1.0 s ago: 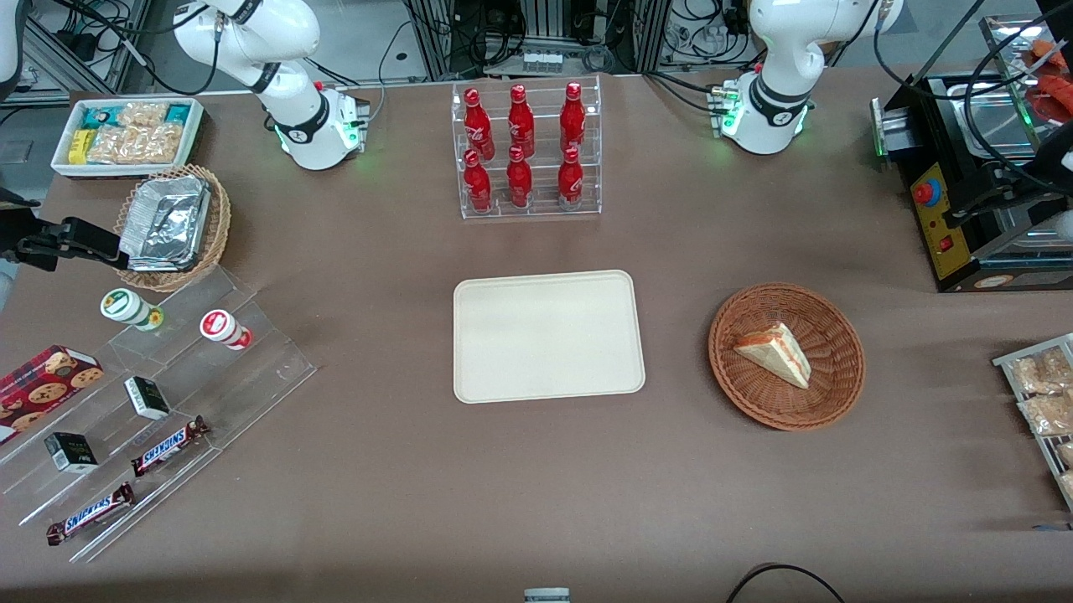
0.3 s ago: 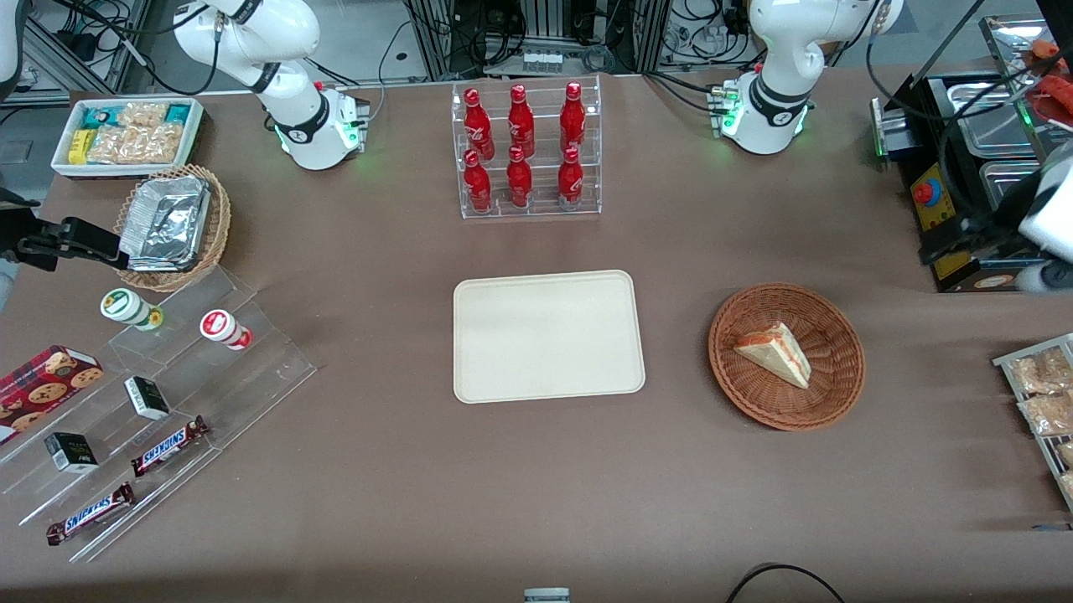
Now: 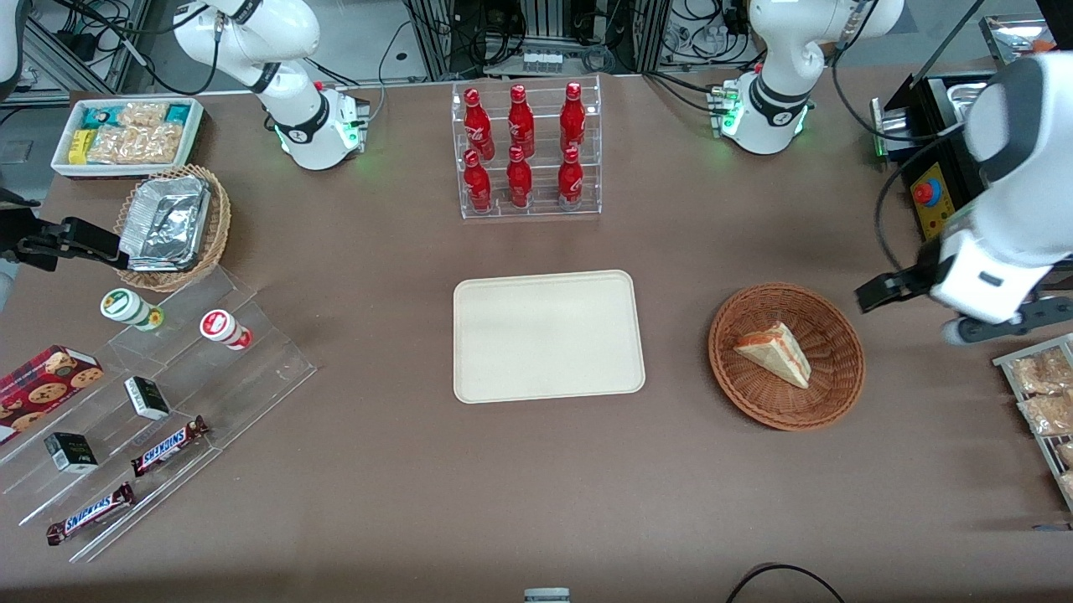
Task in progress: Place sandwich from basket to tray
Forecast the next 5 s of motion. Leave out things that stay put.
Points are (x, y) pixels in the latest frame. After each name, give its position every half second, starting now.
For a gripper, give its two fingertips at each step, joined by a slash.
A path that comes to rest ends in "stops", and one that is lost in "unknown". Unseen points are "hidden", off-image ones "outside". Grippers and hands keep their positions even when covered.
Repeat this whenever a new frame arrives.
triangular sandwich: (775, 353) (775, 353) (775, 353) (775, 353) (779, 351) (745, 334) (639, 331) (563, 339) (546, 339) stops
gripper: (866, 305)/(927, 290) (797, 347)/(835, 316) (777, 350)/(802, 317) (766, 360)/(786, 327) (769, 357)/(777, 344) (767, 313)/(774, 307) (619, 305)/(628, 301) (545, 319)/(553, 317) (541, 320)/(549, 320) (528, 319)/(551, 318) (515, 316)/(563, 311)

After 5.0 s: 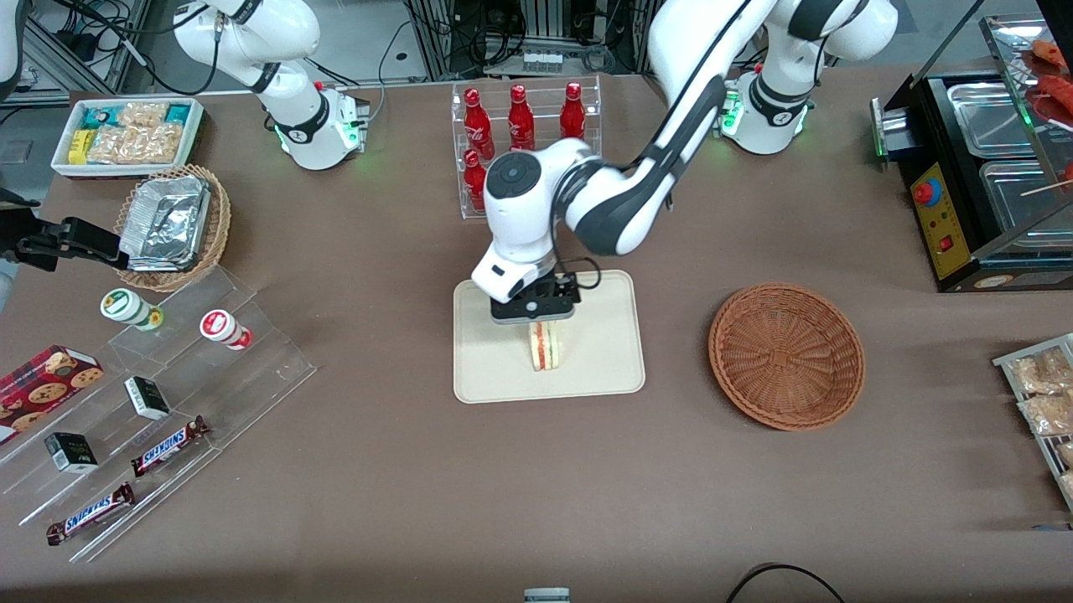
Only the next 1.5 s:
gripper: (513, 317)/(561, 313) (595, 306)/(652, 289) (714, 289)/(776, 268) (860, 256)/(931, 244)

